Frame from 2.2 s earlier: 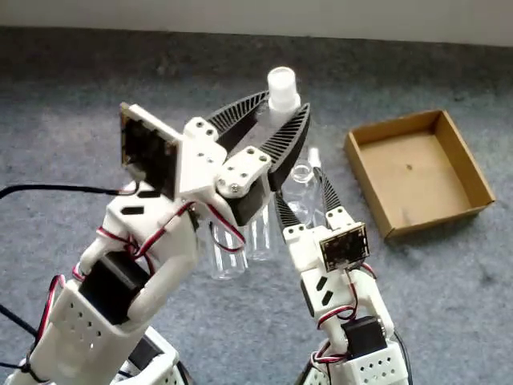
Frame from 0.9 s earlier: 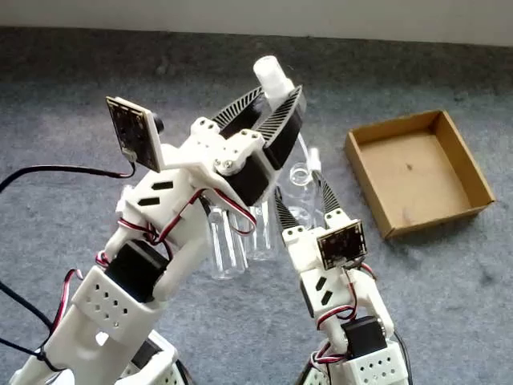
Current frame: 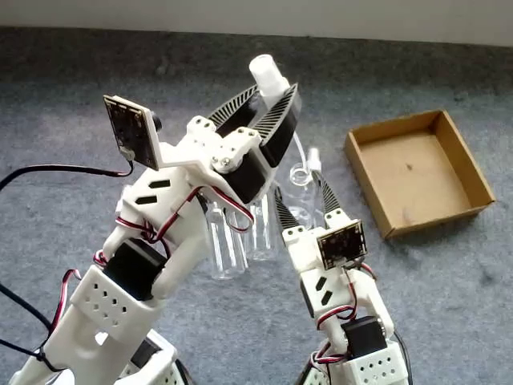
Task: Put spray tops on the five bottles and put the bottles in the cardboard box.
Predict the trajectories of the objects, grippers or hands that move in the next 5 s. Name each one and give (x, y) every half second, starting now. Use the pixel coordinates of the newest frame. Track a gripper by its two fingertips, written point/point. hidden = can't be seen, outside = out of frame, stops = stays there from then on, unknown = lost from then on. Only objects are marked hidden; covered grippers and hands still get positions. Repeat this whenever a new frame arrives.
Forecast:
white spray top: (277, 93) (273, 95) (282, 130) (291, 157) (296, 170) (295, 171) (294, 173) (296, 172) (297, 171) (303, 170) (306, 170)
left gripper: (261, 85)/(297, 84) (257, 87)/(293, 87) (268, 123)/(301, 126) (279, 149)/(308, 155) (287, 160)/(313, 169) (286, 161)/(313, 170) (284, 162)/(312, 172) (285, 166)/(311, 177) (284, 169)/(309, 181) (267, 177)/(293, 193) (208, 184)/(222, 191)

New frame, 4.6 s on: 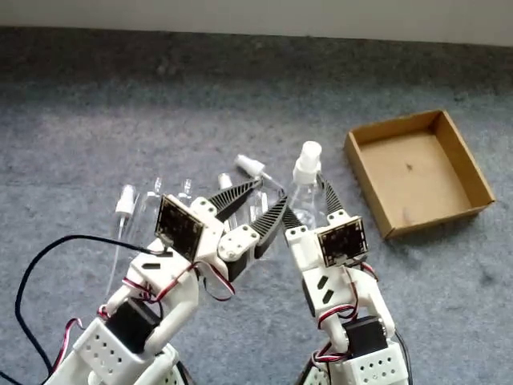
white spray top: (305, 170) (306, 170) (325, 167) (355, 144) (386, 122) (395, 103) (398, 87) (398, 78) (401, 87) (404, 98) (403, 99)
clear plastic bottle: (304, 201) (305, 201) (321, 198) (348, 177) (375, 157) (383, 139) (386, 124) (386, 112) (388, 117) (391, 126) (390, 126)
left gripper: (262, 180)/(288, 197) (194, 184)/(205, 189) (126, 188)/(136, 188) (124, 200)/(138, 201) (123, 212)/(139, 214) (121, 217)/(137, 218) stops
right gripper: (281, 189)/(318, 172) (282, 188)/(319, 172) (298, 183)/(337, 172) (325, 161)/(367, 152) (351, 139)/(396, 132) (364, 120)/(405, 118) (370, 104)/(407, 105) (370, 94)/(405, 96) (375, 102)/(408, 106) (378, 110)/(411, 116) (377, 111)/(410, 116)

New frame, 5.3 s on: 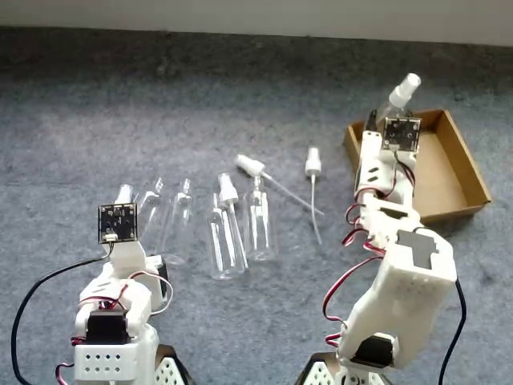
white spray top: (399, 98) (402, 100) (403, 104) (404, 107) stops
right gripper: (374, 111)/(407, 115) (374, 111)/(413, 114) (374, 121)/(419, 124) (373, 131)/(424, 134) (374, 146)/(432, 151) (365, 158)/(426, 158) (353, 166)/(417, 161) (281, 186)/(343, 167) (247, 192)/(305, 176) (234, 208)/(287, 199) (245, 214)/(294, 209)

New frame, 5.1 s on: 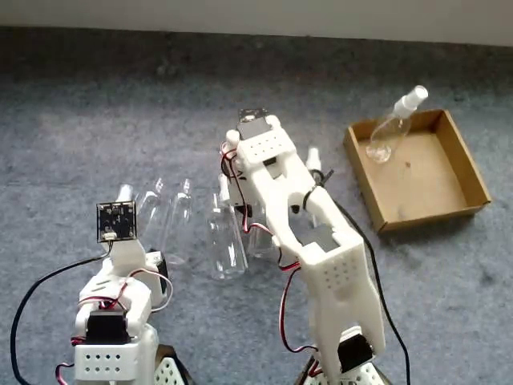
clear plastic bottle: (260, 221) (263, 218) (270, 206) (294, 152) (317, 121) (324, 168) (327, 204) (326, 211) (328, 215) stops
left gripper: (119, 217)/(134, 218) (119, 217)/(134, 218) (119, 217)/(134, 218) (119, 217)/(134, 218) (119, 217)/(134, 218) (119, 219)/(133, 221) (116, 222)/(130, 225) (103, 226)/(118, 228) (92, 220)/(111, 223) (85, 205)/(113, 207) (90, 202)/(119, 202)
right gripper: (248, 215)/(296, 210) (248, 213)/(288, 207) (252, 200)/(287, 194) (271, 145)/(315, 137) (290, 112)/(341, 104) (298, 160)/(346, 152) (302, 198)/(347, 190) (302, 206)/(345, 197) (304, 210)/(346, 202) stops

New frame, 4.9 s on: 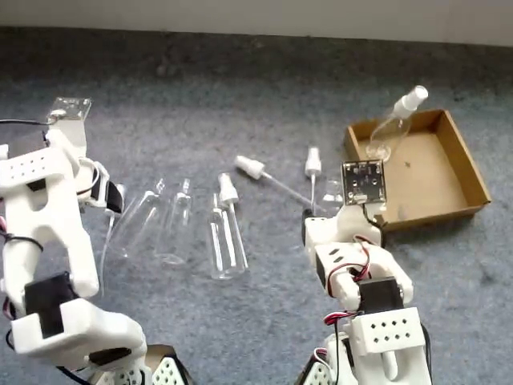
clear plastic bottle: (331, 214) (331, 214) (331, 212) (321, 209) (305, 206) (289, 204) (284, 198) stops
white spray top: (114, 211) (109, 210) (104, 205) (124, 181) (159, 148) (193, 115) (242, 92) (260, 81) (271, 88) (277, 106) (282, 133)
left gripper: (87, 202)/(118, 202) (96, 202)/(118, 202) (97, 197)/(115, 198) (115, 174)/(137, 175) (147, 140)/(174, 143) (180, 106)/(211, 111) (228, 80)/(261, 87) (245, 66)/(280, 75) (256, 72)/(292, 85) (264, 92)/(297, 106) (271, 120)/(300, 134)
right gripper: (308, 210)/(350, 202) (308, 210)/(350, 202) (307, 206)/(350, 199) (297, 201)/(338, 193) (281, 199)/(318, 186) (265, 196)/(299, 180) (258, 184)/(291, 166) (259, 179)/(292, 160) (260, 179)/(292, 162) stops

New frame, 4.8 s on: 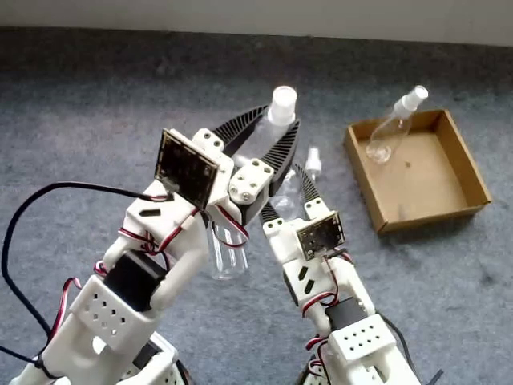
clear plastic bottle: (286, 195) (286, 196) (281, 201) (280, 204) (281, 205) (283, 207) (285, 209) (287, 211) (290, 212) stops
white spray top: (281, 119) (285, 153) (280, 175) (278, 180) (279, 182) (280, 184) (283, 188) (286, 191) (290, 192) (293, 187) (293, 186)
left gripper: (269, 106)/(299, 120) (276, 142)/(302, 156) (270, 164)/(295, 178) (268, 169)/(294, 183) (268, 172)/(294, 185) (268, 174)/(295, 187) (272, 176)/(298, 190) (275, 179)/(301, 193) (280, 180)/(305, 194) (284, 178)/(309, 195) (282, 180)/(310, 201)
right gripper: (261, 180)/(294, 164) (261, 181)/(294, 164) (254, 186)/(290, 171) (255, 190)/(291, 175) (259, 194)/(293, 178) (262, 198)/(295, 181) (263, 199)/(297, 182) (265, 200)/(299, 183) (267, 200)/(303, 184) stops

